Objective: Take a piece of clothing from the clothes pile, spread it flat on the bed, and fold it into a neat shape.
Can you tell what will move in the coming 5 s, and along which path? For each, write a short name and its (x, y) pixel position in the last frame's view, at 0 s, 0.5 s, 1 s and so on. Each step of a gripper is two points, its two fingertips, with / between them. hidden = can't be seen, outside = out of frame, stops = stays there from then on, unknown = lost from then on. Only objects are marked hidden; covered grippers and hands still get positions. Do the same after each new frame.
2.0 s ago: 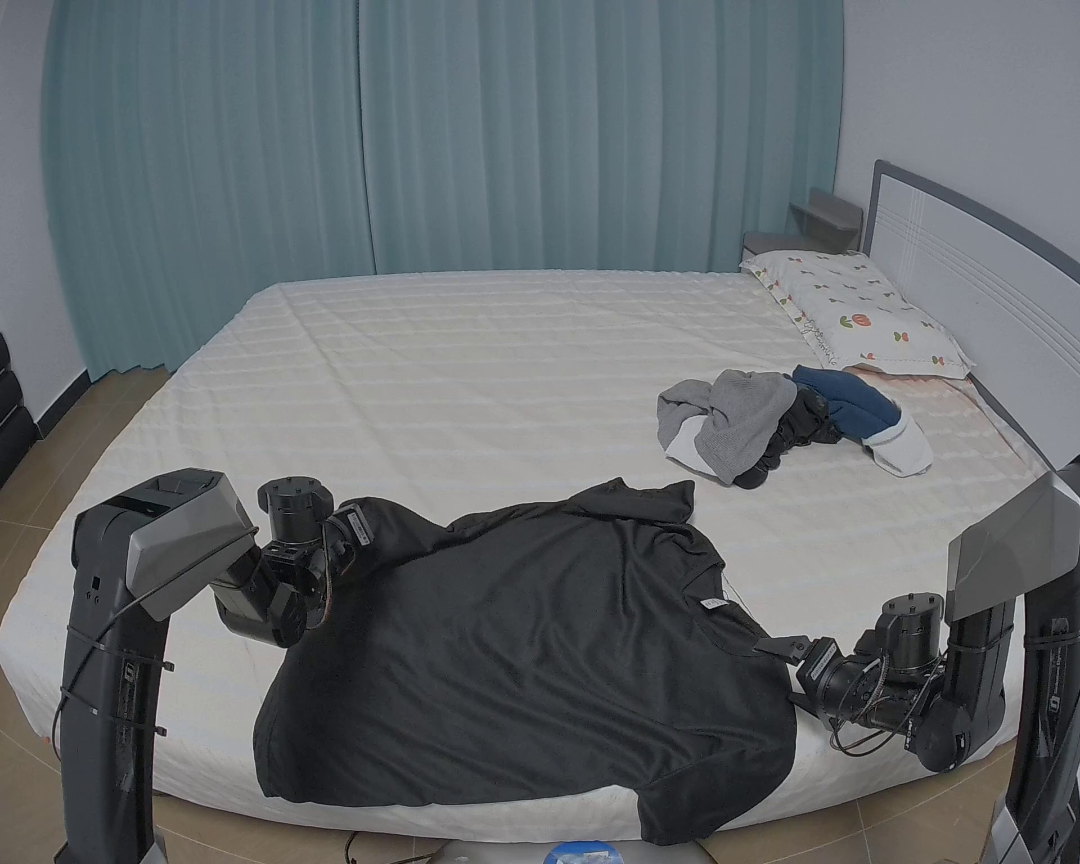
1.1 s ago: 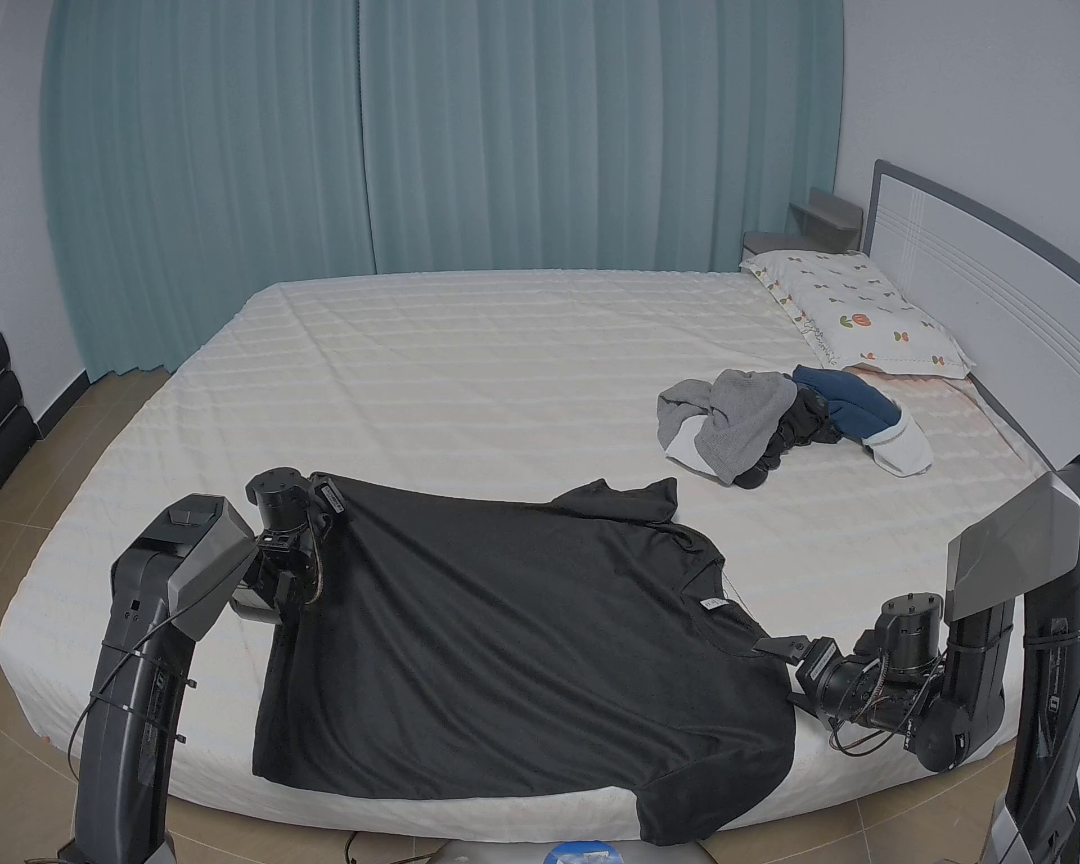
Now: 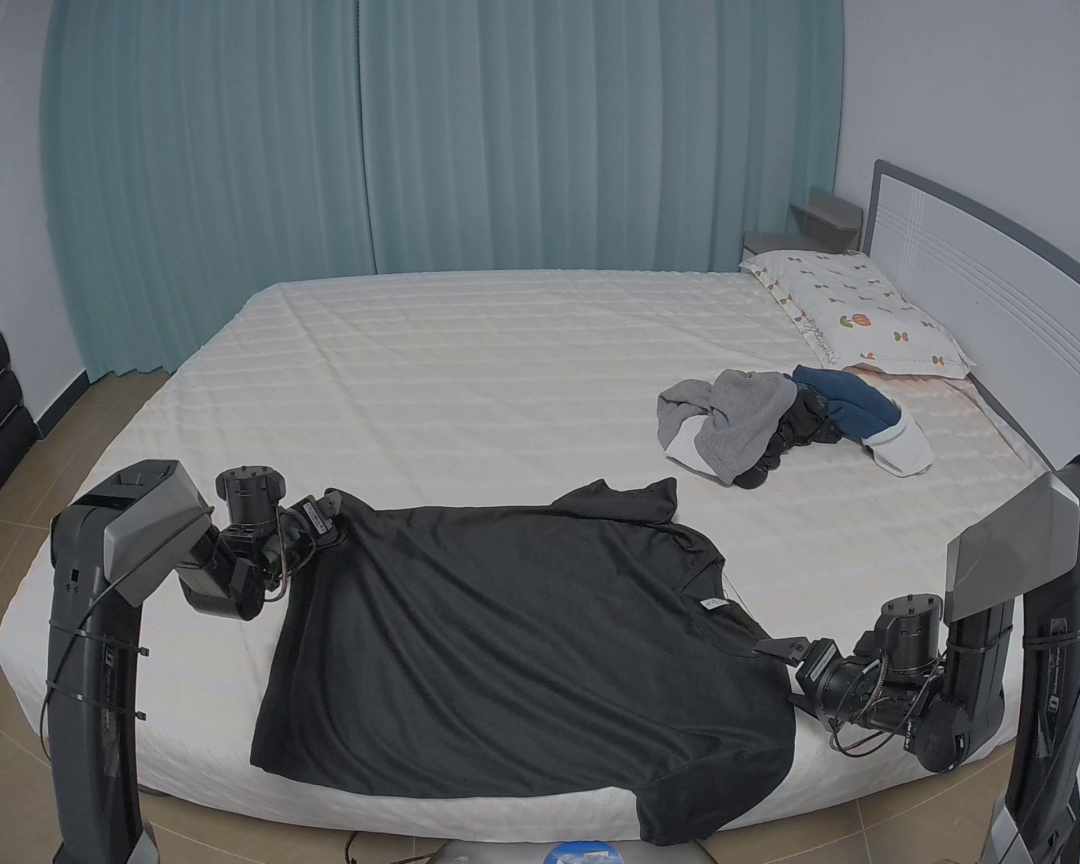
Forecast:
black T-shirt: (528, 653) (528, 651) (529, 642) (530, 631) (530, 631) (530, 631) (526, 634) (519, 639) (513, 644) stops
robot's left gripper: (281, 529)/(332, 499) (282, 547)/(331, 513) (297, 617)/(351, 578) (269, 695)/(325, 658) (250, 721)/(306, 688) (266, 724)/(270, 722) (235, 739)/(239, 738) (218, 759)/(221, 759) (213, 757)/(217, 757) (212, 756)/(216, 756) (199, 754)/(233, 752)
robot's right gripper: (760, 640)/(792, 690) (761, 639)/(792, 690) (764, 637)/(793, 688) (762, 638)/(792, 689) (762, 638)/(792, 689) (763, 637)/(793, 688) (778, 624)/(808, 675) (762, 633)/(798, 679) (736, 663)/(768, 683) (769, 700)/(772, 701) (757, 690)/(791, 711)

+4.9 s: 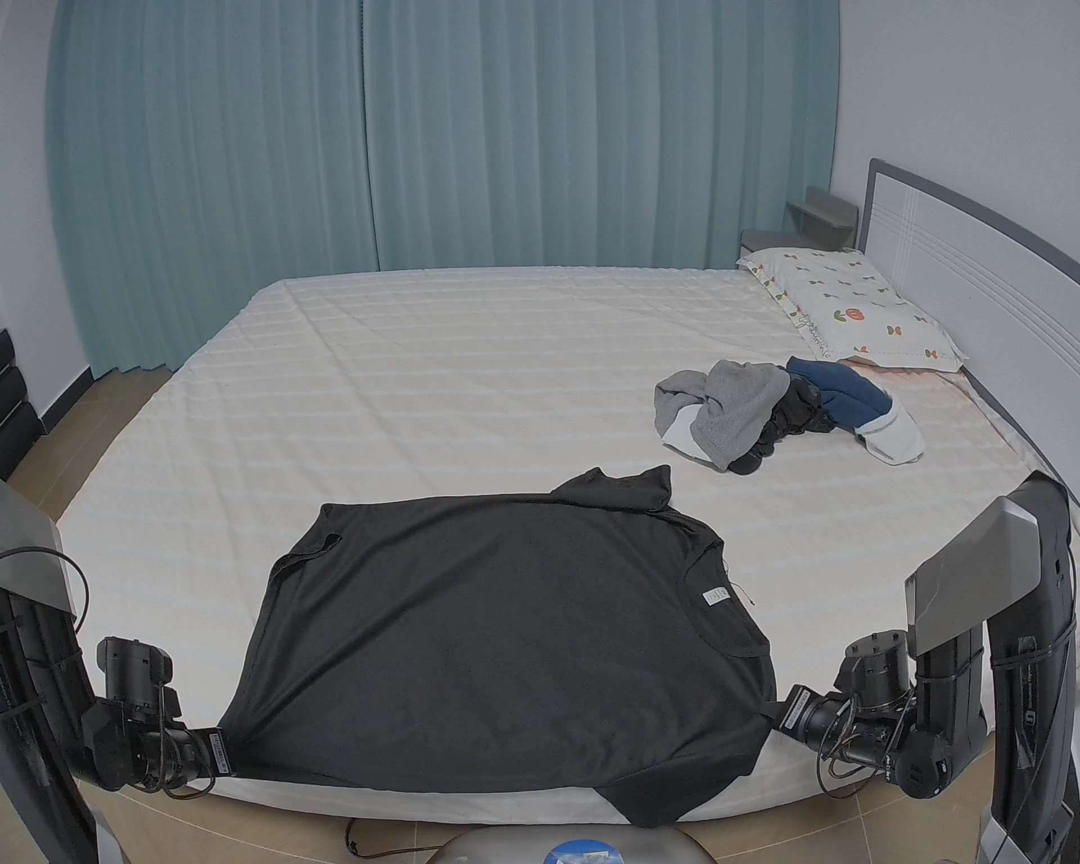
black T-shirt: (516, 650) (518, 650) (530, 651) (548, 655) (552, 668) (552, 692) stops
robot's left gripper: (210, 755)/(222, 754) (193, 722)/(256, 711) (185, 699)/(243, 677) (188, 696)/(243, 673) (194, 685)/(244, 656) (221, 614)/(263, 570) (288, 553)/(344, 517) (327, 565)/(388, 538) (306, 577)/(369, 556) (267, 543)/(329, 525) (271, 543)/(330, 520)
robot's right gripper: (768, 700)/(783, 709) (774, 646)/(811, 690) (786, 628)/(816, 678) (795, 619)/(822, 671) (795, 619)/(822, 671) (791, 624)/(818, 676) (788, 628)/(816, 680) stops

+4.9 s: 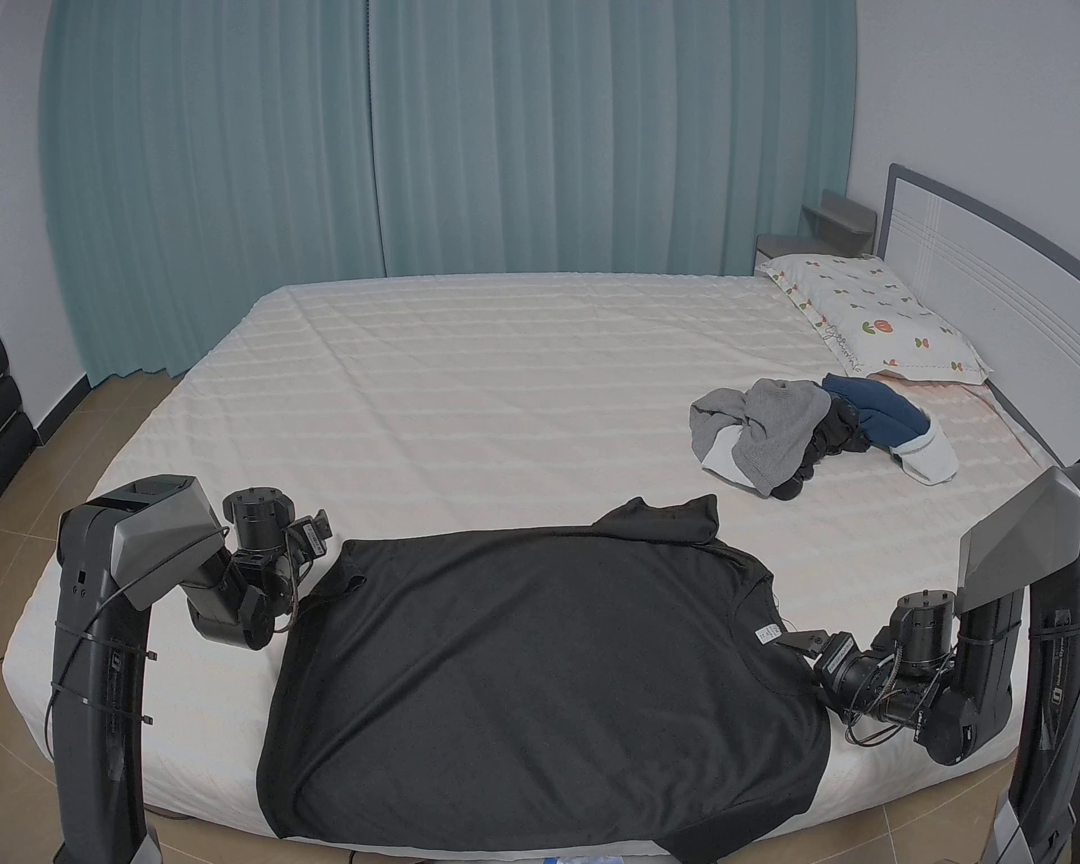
robot's left gripper: (265, 539)/(323, 516) (302, 563)/(364, 541) (301, 584)/(366, 571) (280, 582)/(345, 572) (243, 546)/(303, 530) (266, 548)/(317, 516) (282, 564)/(328, 528) (302, 543)/(305, 541) (291, 519)/(293, 516) (288, 519)/(291, 517) (272, 542)/(311, 503)
robot's right gripper: (782, 633)/(812, 683) (782, 634)/(812, 684) (782, 634)/(811, 684) (781, 635)/(810, 685) (780, 635)/(810, 685) (780, 635)/(810, 685) (780, 636)/(810, 685) (780, 636)/(810, 686) (780, 637)/(810, 687) (779, 637)/(810, 687) (769, 602)/(800, 650)

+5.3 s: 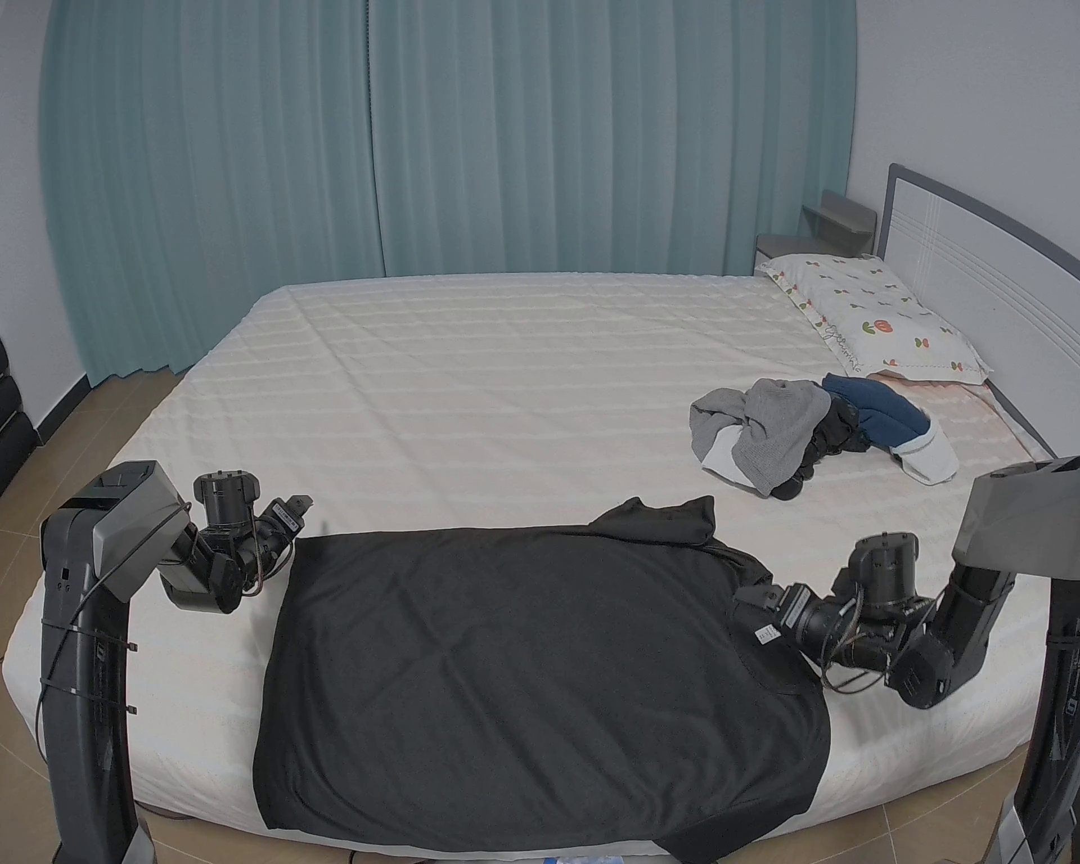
robot's right gripper: (741, 584)/(785, 623) (704, 488)/(756, 520) (687, 494)/(719, 511) (707, 455)/(709, 457) (707, 465)/(726, 473) (705, 447)/(756, 469) (661, 465)/(714, 488) (629, 501)/(685, 523) (629, 508)/(683, 529) (681, 467)/(730, 493) (691, 453)/(740, 483)

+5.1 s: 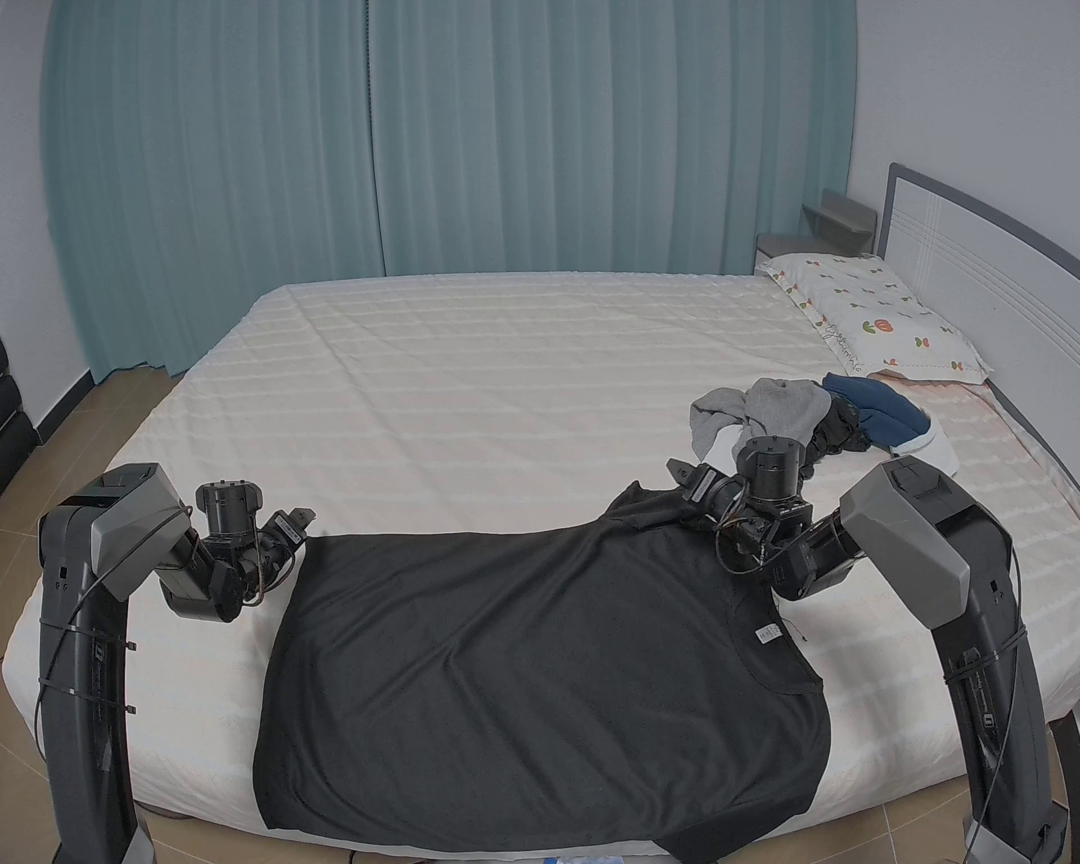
black T-shirt: (543, 685) (543, 685) (545, 684) (545, 683) (545, 683) (545, 683) (545, 682) (548, 674) (554, 654) stops
robot's left gripper: (274, 560)/(311, 517) (274, 560)/(312, 517) (274, 561)/(311, 518) (274, 560)/(311, 516) (285, 556)/(327, 518) (304, 557)/(341, 525) (319, 539)/(321, 537) (309, 516)/(312, 514) (305, 492)/(307, 490) (316, 512)/(324, 504) (295, 530)/(337, 490)
robot's right gripper: (675, 456)/(725, 487) (627, 499)/(681, 525) (670, 478)/(719, 508) (721, 461)/(766, 494) (721, 494)/(765, 523) (716, 502)/(760, 530) (733, 528)/(737, 530) (745, 478)/(747, 479) (751, 449)/(754, 451) (735, 476)/(751, 485) (735, 492)/(782, 516)

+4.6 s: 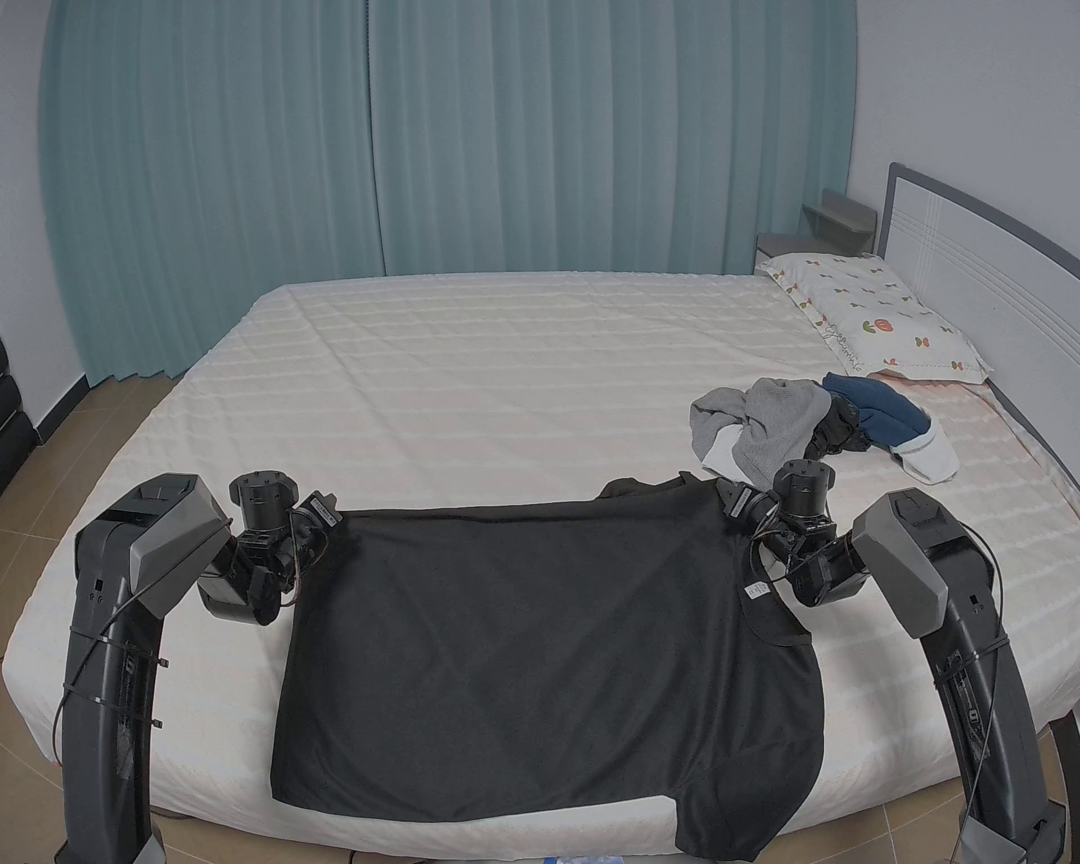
black T-shirt: (555, 656) (555, 656) (555, 646) (555, 636) (555, 626) (555, 625) stops
robot's left gripper: (310, 519)/(333, 498) (292, 530)/(334, 489) (284, 520)/(327, 474) (275, 618)/(322, 570) (275, 703)/(327, 664) (269, 723)/(325, 699) (275, 743)/(332, 721) (291, 742)/(325, 730) (290, 733)/(293, 732) (277, 717)/(280, 716) (276, 715)/(279, 714)
robot's right gripper: (724, 476)/(760, 492) (743, 500)/(791, 525) (779, 551)/(825, 582) (796, 631)/(837, 669) (792, 648)/(834, 685) (791, 652)/(833, 689) (791, 653)/(833, 690) (790, 655)/(832, 692) (790, 666)/(836, 698) (781, 680)/(829, 705) (799, 653)/(803, 655)

